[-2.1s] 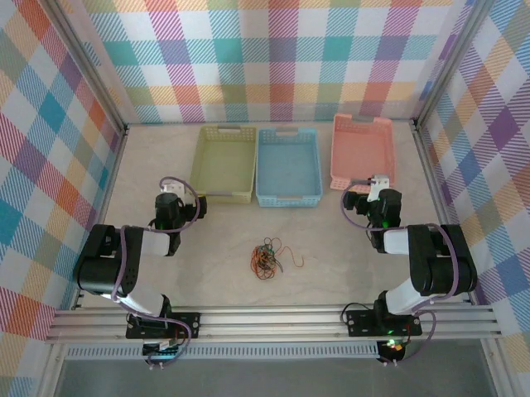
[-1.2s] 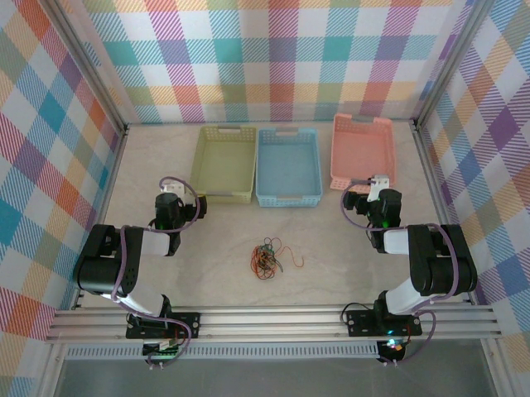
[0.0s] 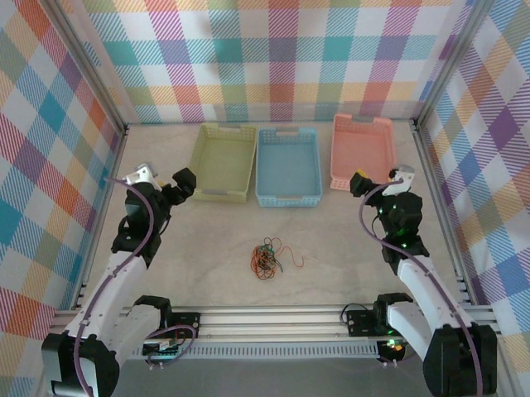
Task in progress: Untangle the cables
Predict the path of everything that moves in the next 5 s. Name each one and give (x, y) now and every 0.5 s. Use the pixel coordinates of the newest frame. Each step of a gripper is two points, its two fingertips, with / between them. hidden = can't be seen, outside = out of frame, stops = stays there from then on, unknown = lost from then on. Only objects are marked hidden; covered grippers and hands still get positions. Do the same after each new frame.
robot's left gripper: (164, 183)/(187, 170) (192, 202)/(209, 190) (206, 214)/(222, 204) (211, 217)/(228, 209) (210, 218)/(227, 211) (209, 218)/(227, 210) (210, 217)/(227, 210) (210, 218)/(227, 211) (210, 218)/(228, 211) (225, 222)/(241, 217) (256, 221)/(271, 224)
robot's right gripper: (360, 171)/(388, 175) (339, 182)/(355, 189) (280, 215)/(295, 213) (284, 244)/(298, 242) (282, 251)/(296, 247) (282, 251)/(296, 246) (283, 253)/(297, 245) (284, 258)/(294, 246) (286, 245)/(286, 245) (283, 228)/(283, 228) (286, 219)/(286, 219)

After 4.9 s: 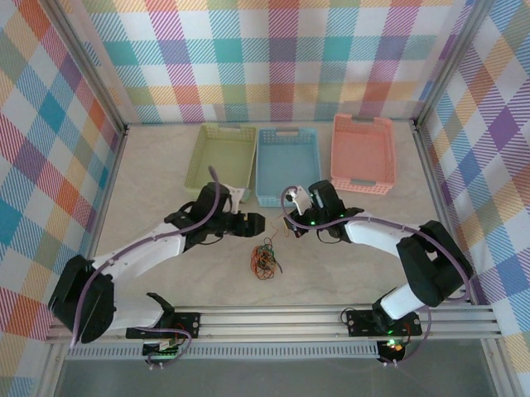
orange cable: (267, 251) (267, 251) (267, 250) (267, 250) (267, 249) (267, 245) (267, 241) (273, 235) (282, 229) (282, 231) (275, 234)
robot's left gripper: (249, 222)/(265, 224) (266, 219)/(281, 222) (275, 213)/(288, 216) (271, 211)/(281, 213) (273, 212)/(284, 215) (275, 212)/(282, 214) (275, 214)/(280, 214) (276, 213)/(280, 214) (276, 213)/(279, 214) (274, 216)/(274, 217) (273, 214)/(274, 214)
robot's right gripper: (285, 219)/(285, 219) (292, 214)/(292, 214) (293, 213)/(293, 213) (292, 211)/(293, 211) (293, 210)/(293, 209) (295, 208)/(296, 208) (299, 208)/(299, 207) (324, 199)/(324, 198) (350, 179)/(351, 179) (355, 186)/(355, 185) (322, 209)/(341, 202)

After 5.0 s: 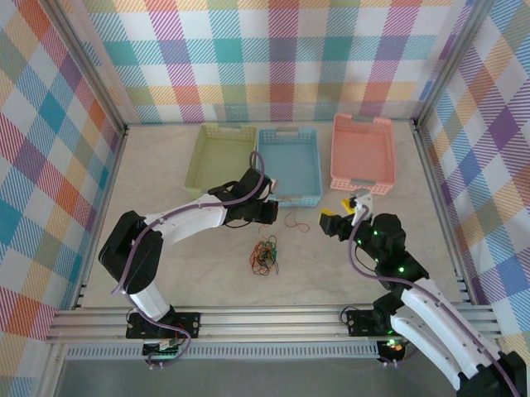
orange cable: (275, 234) (273, 234) (272, 234) (272, 234) (273, 229) (276, 225) (279, 226) (284, 225) (292, 213) (303, 196) (316, 183)
orange cable: (262, 257) (263, 258) (264, 259) (264, 259) (265, 259) (266, 259) (266, 259) (267, 258) (270, 245) (272, 232) (276, 235)
black cable: (265, 256) (265, 258) (266, 261) (267, 262) (267, 263) (267, 263) (267, 263) (268, 261) (268, 249) (270, 233) (274, 237)
green cable: (267, 256) (268, 257) (270, 259) (271, 259) (274, 259) (274, 259) (274, 259) (275, 257) (275, 246) (272, 231) (273, 233)
robot's left gripper: (273, 214)/(274, 214) (277, 211)/(278, 211) (279, 213)/(280, 214) (282, 218)/(282, 218) (281, 218)/(282, 219) (281, 217)/(282, 217) (282, 217)/(284, 218) stops
robot's right gripper: (321, 210)/(340, 202) (296, 216)/(310, 202) (285, 217)/(293, 198) (278, 217)/(283, 202) (284, 197)/(284, 196) (291, 192)/(291, 191) (300, 193)/(300, 193) (309, 198)/(309, 198) (322, 183)/(322, 183) (339, 158)/(339, 158) (362, 134)/(362, 134)

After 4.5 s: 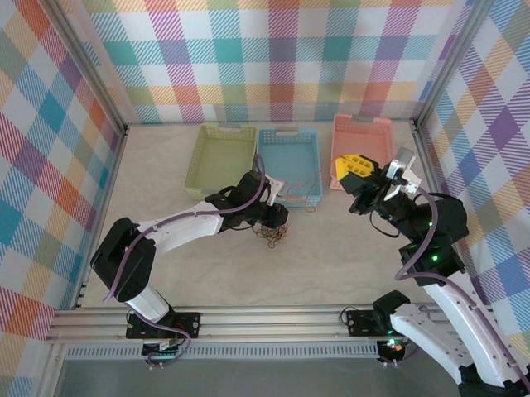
orange cable: (303, 196) (316, 183) (328, 171) (339, 156) (332, 188) (315, 219) (310, 226) (310, 225) (310, 222) (311, 219) (316, 213)
orange cable: (272, 232) (276, 235) (280, 239) stops
black cable: (270, 233) (274, 237) (278, 240) stops
robot's right gripper: (339, 159)/(339, 158) (361, 135)/(362, 134) (388, 114)/(389, 114) (406, 85)/(407, 85) (399, 124)/(400, 124) (345, 200)/(369, 197) (304, 221)/(318, 207) (292, 204)/(302, 192) (299, 193)/(300, 192) (311, 184)/(311, 184) (325, 169)/(325, 169)

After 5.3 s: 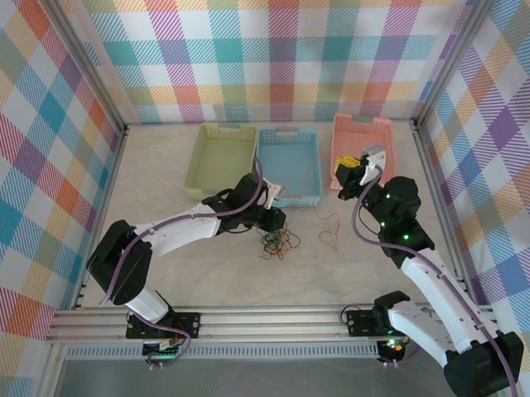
orange cable: (320, 208) (330, 198) (329, 129) (318, 87) (290, 146) (287, 160) (286, 169) stops
robot's left gripper: (283, 220)/(285, 221) (282, 221)/(285, 221) (281, 223)/(284, 223) (282, 222)/(284, 223) (281, 221)/(284, 223) (272, 215)/(276, 216) (268, 212)/(276, 215) (263, 217)/(276, 221) (262, 240)/(278, 243) (272, 244)/(277, 246) (253, 245)/(253, 245)
robot's right gripper: (338, 159)/(339, 159) (351, 137)/(351, 137) (357, 58)/(357, 57) (330, 5)/(331, 4) (299, 80)/(299, 80) (292, 139)/(300, 138) (300, 149)/(311, 146) (285, 195)/(295, 188) (300, 199)/(311, 195) (304, 195)/(315, 192) (291, 201)/(299, 196)

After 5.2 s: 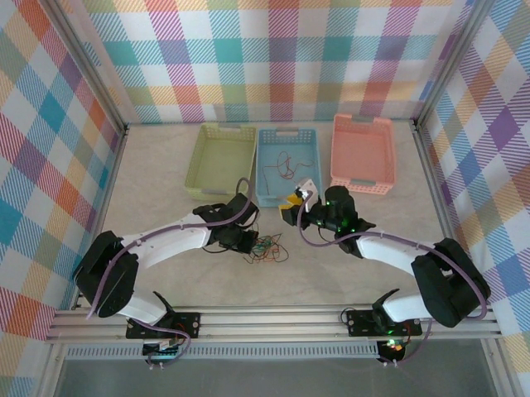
black cable: (267, 249) (265, 250) (265, 250) (264, 249) (266, 244) (267, 240) (276, 232) stops
robot's left gripper: (248, 245)/(248, 245) (246, 243)/(246, 243) (246, 244)/(247, 244) (247, 244)/(247, 244) (247, 244)/(247, 244) (247, 244)/(247, 244) (247, 244)/(247, 244) (246, 244)/(250, 245) (256, 224)/(268, 228) (277, 217)/(290, 223) (286, 222)/(298, 228)
robot's right gripper: (279, 207)/(286, 200) (270, 235)/(274, 225) (273, 249)/(276, 239) (275, 243)/(275, 242) (275, 240)/(275, 239) (281, 229)/(281, 228) (302, 205)/(302, 204) (304, 202)/(304, 201) stops

